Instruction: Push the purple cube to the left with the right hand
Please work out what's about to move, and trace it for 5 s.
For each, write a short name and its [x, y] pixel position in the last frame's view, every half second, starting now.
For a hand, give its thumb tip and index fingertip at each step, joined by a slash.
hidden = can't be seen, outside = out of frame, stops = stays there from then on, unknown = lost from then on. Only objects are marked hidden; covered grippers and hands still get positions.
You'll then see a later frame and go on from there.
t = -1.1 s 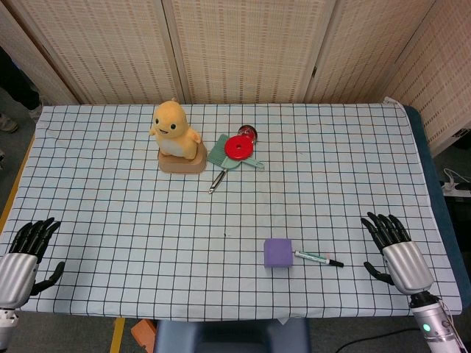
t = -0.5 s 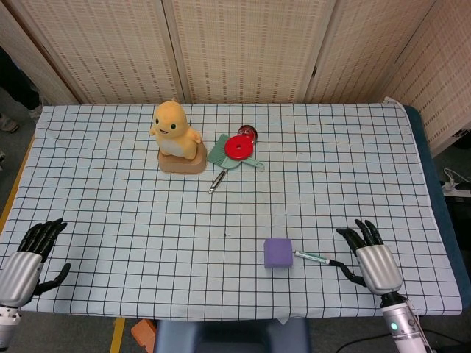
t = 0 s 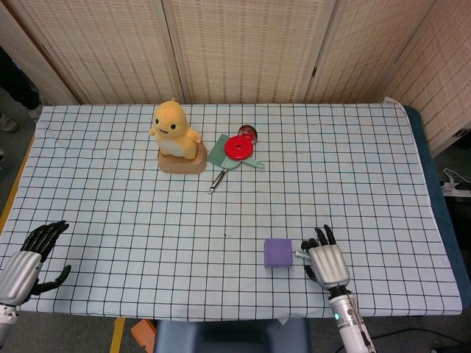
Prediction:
purple cube: [278, 252] [278, 252] [278, 252] [278, 252] [278, 252] [278, 252] [278, 252] [262, 254] [234, 258] [206, 262] [182, 266]
green and white marker with black cap: [319, 259] [319, 259] [319, 261] [321, 266] [325, 264] [325, 256] [316, 254] [298, 254] [271, 254] [243, 256] [218, 255]
right robot hand: [306, 265]/[302, 246] [310, 264]/[308, 246] [314, 265]/[311, 247] [314, 268]/[311, 250] [318, 266]/[314, 248] [318, 259]/[316, 240] [308, 258]/[305, 239] [291, 258]/[287, 239] [264, 260]/[258, 241] [236, 262]/[229, 243] [210, 262]/[202, 243]

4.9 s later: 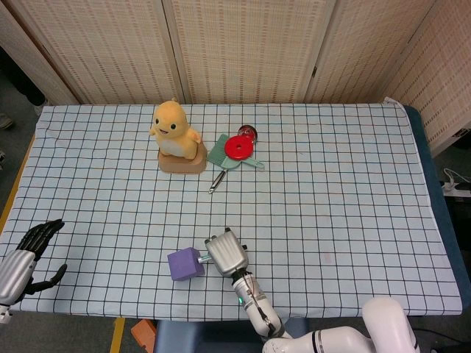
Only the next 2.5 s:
purple cube: [186, 264] [163, 272] stops
green and white marker with black cap: [222, 254] [200, 259] [228, 249] [288, 241] [298, 243] [300, 240]
left robot hand: [65, 265]/[64, 223] [64, 265]/[63, 222] [63, 265]/[62, 223] [64, 264]/[62, 223] [65, 263]/[64, 222] [56, 264]/[53, 223]
right robot hand: [214, 260]/[207, 242] [191, 266]/[183, 249] [220, 255]/[213, 237] [283, 248]/[276, 227] [297, 256]/[284, 224] [341, 253]/[336, 213]

